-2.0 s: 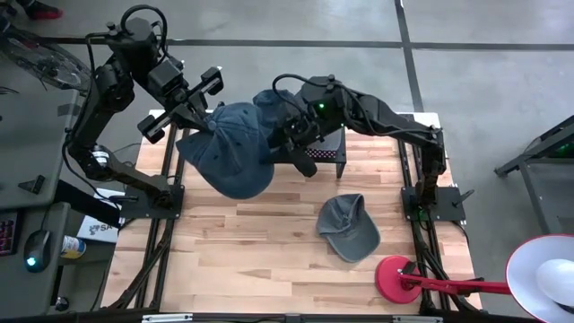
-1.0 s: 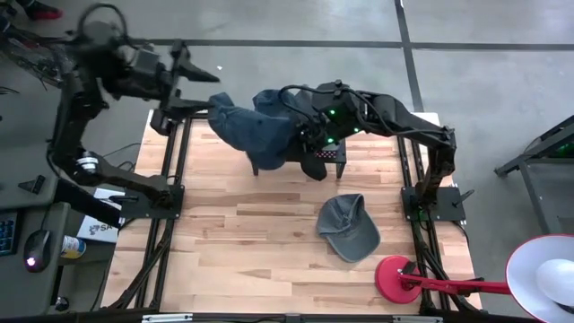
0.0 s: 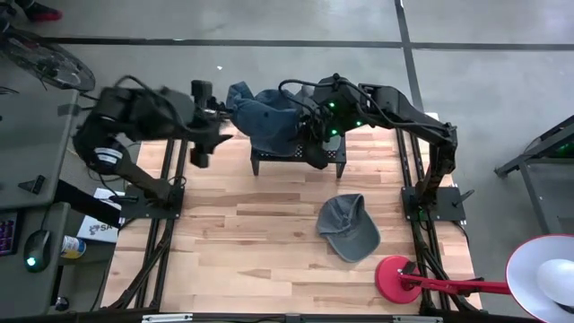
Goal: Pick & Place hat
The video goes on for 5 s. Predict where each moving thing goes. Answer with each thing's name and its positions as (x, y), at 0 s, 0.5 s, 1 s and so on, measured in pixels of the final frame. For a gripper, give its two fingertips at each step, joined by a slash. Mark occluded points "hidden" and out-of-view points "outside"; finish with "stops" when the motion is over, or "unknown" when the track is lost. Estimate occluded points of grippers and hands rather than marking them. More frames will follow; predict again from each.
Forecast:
blue baseball cap: (265, 120) (266, 122) (266, 125) (265, 132) (264, 132) (263, 130) (258, 129) (263, 124) (269, 123) (272, 121) (274, 120)
robot's left gripper: (234, 112)/(232, 135) (230, 95)/(232, 119) (240, 105)/(239, 128) (243, 106)/(243, 129) (242, 112)/(243, 121) (241, 115)/(242, 117) (238, 108)/(238, 110) (244, 100)/(244, 102) (254, 100)/(254, 102) (257, 98)/(257, 100) (268, 94)/(268, 95)
robot's right gripper: (289, 142)/(289, 142) (291, 143)/(291, 143) (288, 146)/(288, 146) (288, 154)/(288, 153) (288, 153)/(288, 153) (288, 151)/(288, 148) (295, 142)/(298, 134) (314, 128)/(317, 121) (321, 128)/(325, 120) (323, 126)/(327, 119) (324, 123)/(328, 116)

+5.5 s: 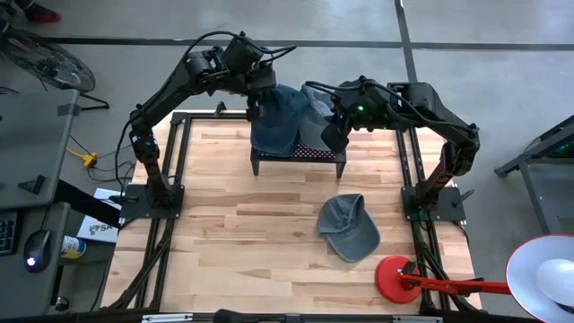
robot's left gripper: (271, 90)/(272, 91) (274, 84)/(274, 86) (278, 91)/(278, 94) (277, 80)/(280, 90) (274, 73)/(278, 89) (268, 90)/(273, 104) (274, 106)/(278, 120) (275, 110)/(279, 124) (273, 112)/(276, 126) stops
robot's right gripper: (325, 119)/(330, 113) (325, 117)/(331, 111) (326, 118)/(332, 112) (327, 120)/(333, 114) (333, 129)/(338, 123) (337, 166)/(342, 159) (352, 191)/(358, 188) (353, 199)/(365, 196) (350, 207)/(361, 207) (356, 214)/(357, 214) (335, 213)/(335, 212)

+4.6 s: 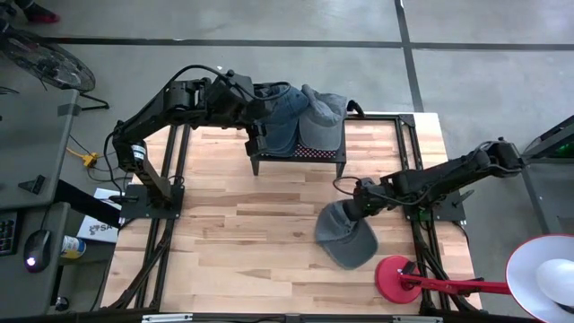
gray baseball cap: (346, 233) (341, 225) (335, 216) (350, 214) (378, 216) (380, 213) (382, 205) (385, 194) (369, 171) (333, 133) (311, 92)
robot's left gripper: (272, 111)/(276, 126) (273, 114)/(277, 128) (283, 126)/(284, 140) (313, 143)/(308, 157) (335, 168)/(325, 179) (342, 189)/(330, 198) (341, 195)/(333, 201) (338, 197)/(337, 198) (329, 180)/(329, 181) (290, 148)/(289, 148) (269, 108)/(269, 109)
robot's right gripper: (355, 215)/(356, 215) (332, 209)/(332, 209) (340, 186)/(340, 185) (390, 191)/(390, 190) (403, 191)/(403, 190) (396, 185)/(395, 184) (388, 177)/(387, 176) (382, 170)/(380, 166) (375, 126)/(372, 110) (367, 111)/(370, 93) (356, 114)/(360, 96)

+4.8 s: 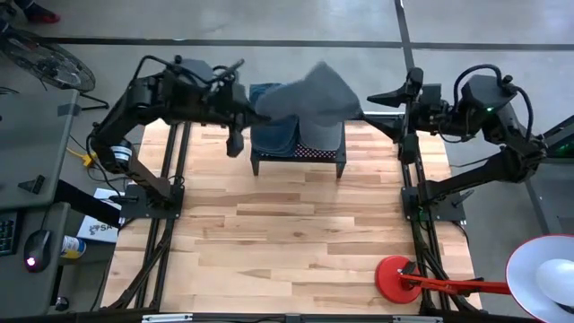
gray baseball cap: (311, 96) (310, 86) (309, 78) (313, 80) (319, 89) (326, 98) (324, 104) (319, 105) (321, 111) stops
robot's left gripper: (272, 120)/(272, 120) (269, 107)/(270, 108) (271, 105)/(271, 105) (272, 101)/(272, 101) (280, 106)/(280, 107) (263, 93)/(267, 103) (238, 82)/(243, 95) (235, 88)/(240, 101) stops
robot's right gripper: (363, 118)/(365, 99) (346, 106)/(353, 89) (348, 97)/(356, 80) (340, 95)/(347, 82) (346, 82)/(347, 80) (350, 78)/(350, 77) (338, 81)/(338, 81) (338, 84)/(338, 84) (341, 91)/(341, 91) (341, 101)/(341, 101) (334, 101)/(334, 101)

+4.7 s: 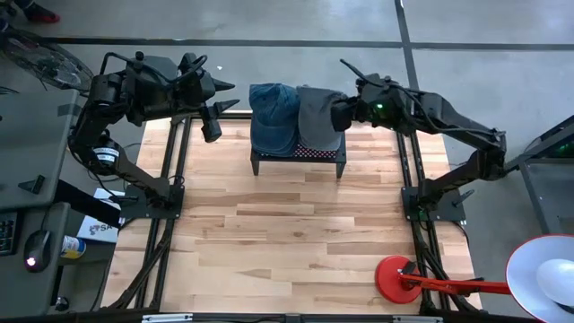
robot's left gripper: (235, 88)/(240, 100) (234, 83)/(238, 97) (232, 83)/(237, 96) (234, 80)/(238, 94) (233, 80)/(238, 94) (234, 80)/(238, 94) (234, 80)/(238, 94) (234, 80)/(238, 94) (234, 80)/(238, 94) (218, 80)/(223, 94) (212, 119)/(213, 131)
robot's right gripper: (338, 101)/(338, 101) (335, 97)/(335, 97) (336, 90)/(336, 90) (330, 91)/(330, 91) (325, 92)/(330, 91) (325, 91)/(334, 88) (324, 90)/(334, 87) (326, 90)/(334, 81) (327, 82)/(335, 72) (333, 82)/(340, 72) (329, 131)/(332, 119)

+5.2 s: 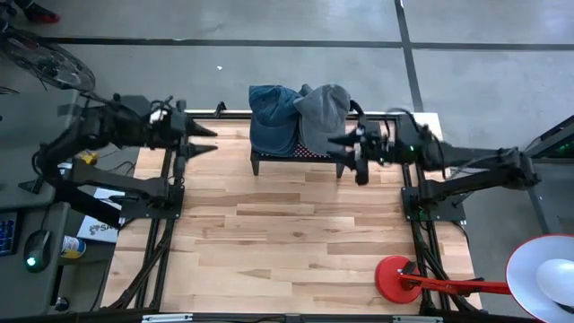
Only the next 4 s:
robot's left gripper: (218, 136)/(218, 147) (211, 153)/(211, 162) (207, 160)/(207, 168) (220, 164)/(220, 172) stops
robot's right gripper: (327, 149)/(328, 138) (353, 169)/(351, 159) (368, 174)/(366, 166) (368, 174)/(366, 165) (365, 175)/(364, 165) (366, 181)/(362, 171) (356, 188)/(355, 178) stops

